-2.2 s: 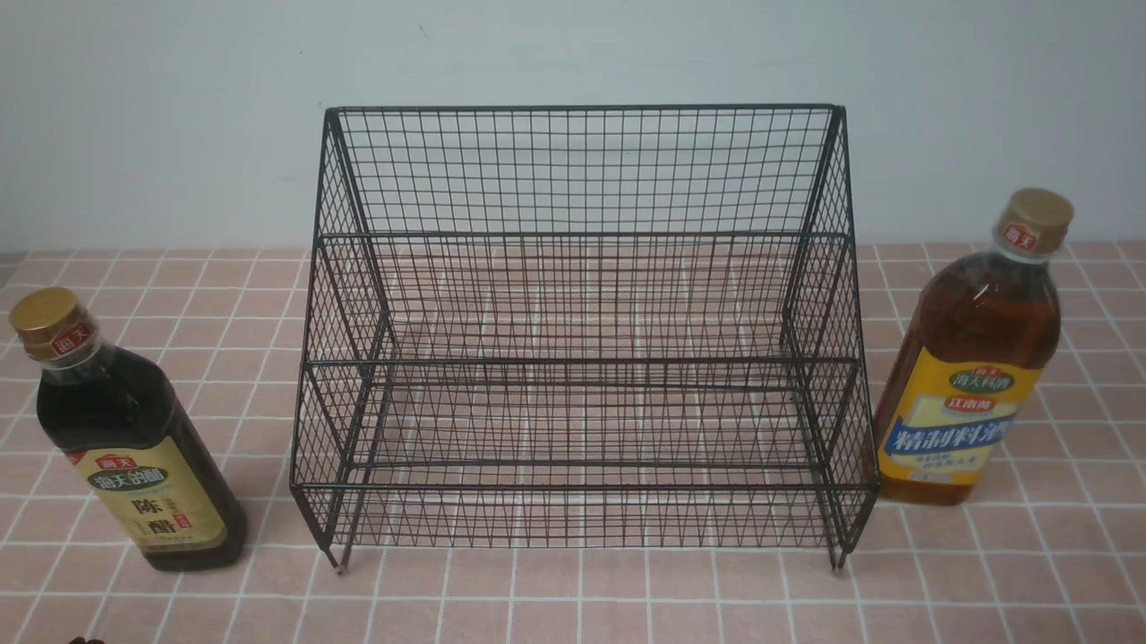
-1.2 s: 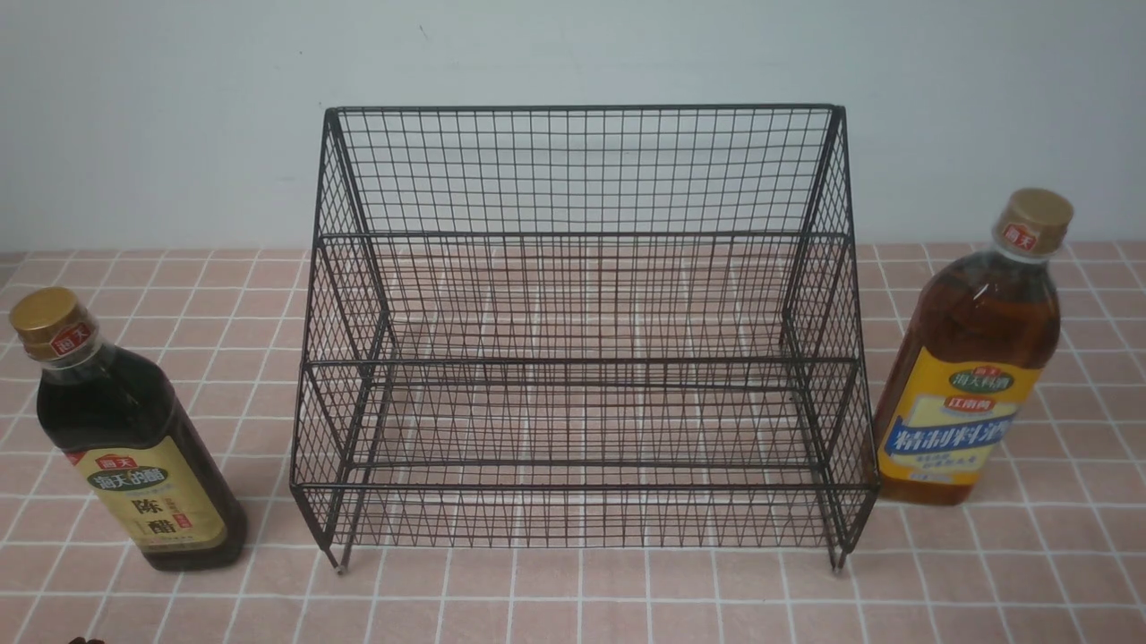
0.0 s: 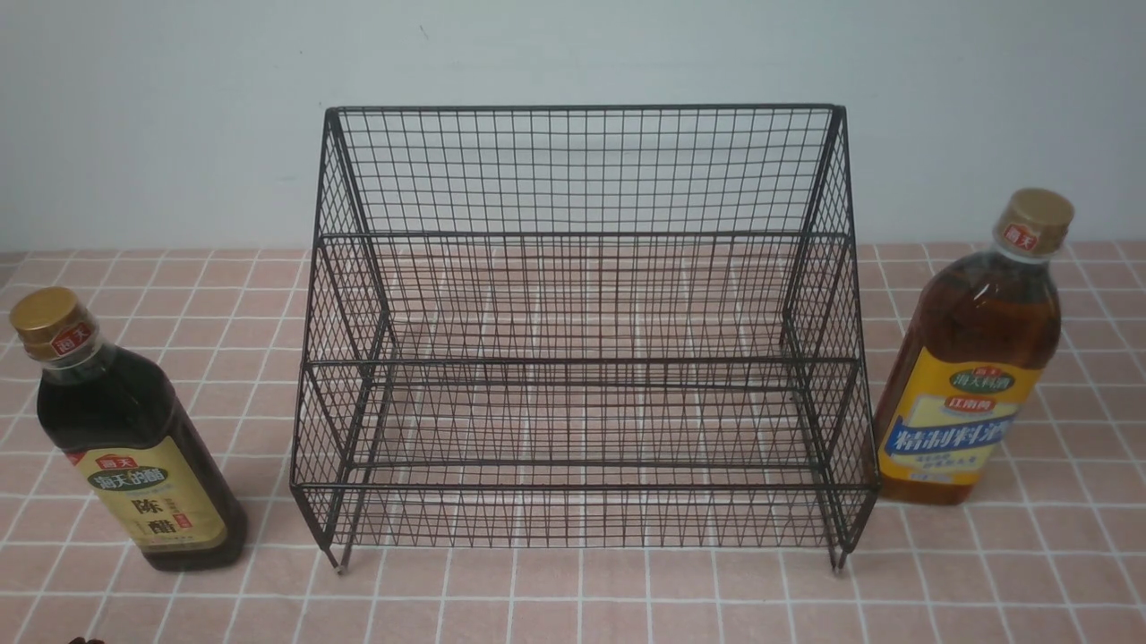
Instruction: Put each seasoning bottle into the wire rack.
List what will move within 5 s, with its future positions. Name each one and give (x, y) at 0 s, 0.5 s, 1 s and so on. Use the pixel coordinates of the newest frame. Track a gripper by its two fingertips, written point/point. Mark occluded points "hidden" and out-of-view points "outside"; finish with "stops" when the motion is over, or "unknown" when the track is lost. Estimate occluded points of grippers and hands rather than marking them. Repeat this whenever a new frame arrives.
amber cooking wine bottle: (972, 358) (972, 358) (972, 358) (1005, 354) (1085, 118) (877, 104) (791, 154) (799, 189) (803, 238) (783, 275) (777, 281)
robot's right gripper: outside (1060, 109)/(1134, 107) (964, 209)/(1030, 203) (1009, 195)/(1063, 185) outside outside outside outside (757, 77)/(802, 64) (747, 95)/(803, 80) outside

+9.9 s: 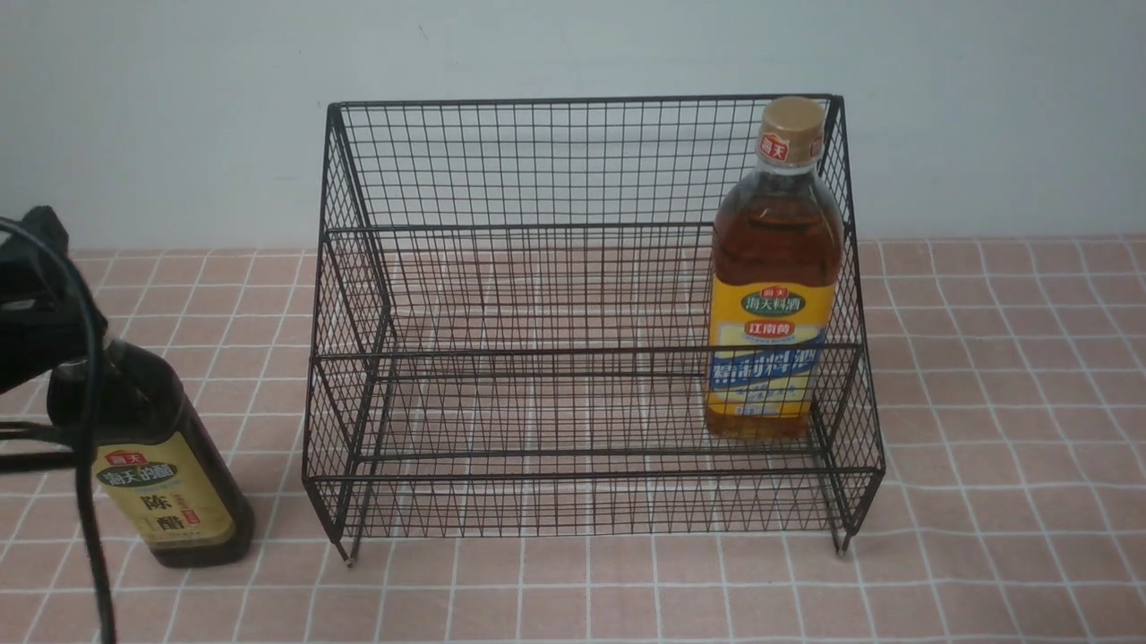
dark vinegar bottle: (141, 437) (141, 437) (156, 424) (226, 317) (309, 189) (389, 119) (433, 220) stops
robot's left gripper: outside outside/(89, 269) (39, 270)/(99, 260) outside outside outside (402, 35)/(447, 37) outside outside outside outside

